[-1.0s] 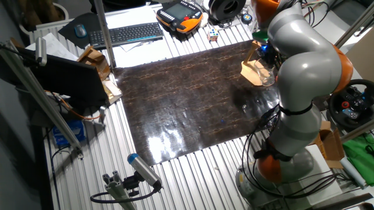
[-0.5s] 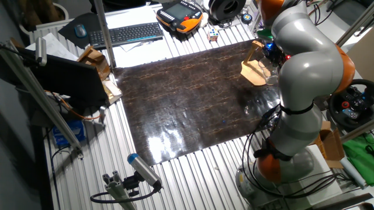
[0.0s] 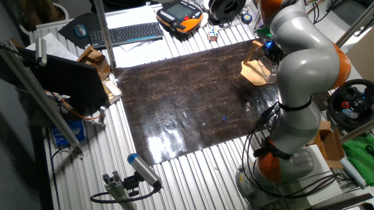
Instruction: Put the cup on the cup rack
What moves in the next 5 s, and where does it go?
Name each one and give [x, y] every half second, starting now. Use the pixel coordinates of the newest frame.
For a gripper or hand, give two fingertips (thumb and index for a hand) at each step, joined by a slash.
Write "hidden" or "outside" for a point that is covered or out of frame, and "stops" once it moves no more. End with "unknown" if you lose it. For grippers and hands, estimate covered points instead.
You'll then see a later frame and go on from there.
clear glass cup: [268, 70] [266, 70] [265, 69] [264, 69] [264, 68] [264, 66] [265, 65] [265, 63] [267, 62] stops
gripper: [272, 63]/[272, 63] [269, 63]/[269, 63] [267, 63]/[267, 63] [264, 63]/[265, 63] [263, 62]/[264, 63] [261, 62]/[262, 62] [260, 62]/[261, 62] [259, 62]/[262, 63] [259, 62]/[263, 64] [254, 60]/[255, 60] [246, 59]/[246, 59]

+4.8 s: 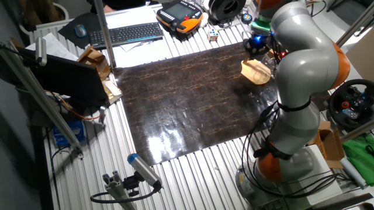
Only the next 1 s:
human hand: outside [141, 15]/[141, 21] [146, 20]/[147, 26]
gripper: [250, 58]/[250, 58] [241, 63]/[241, 63] [235, 65]/[235, 65]

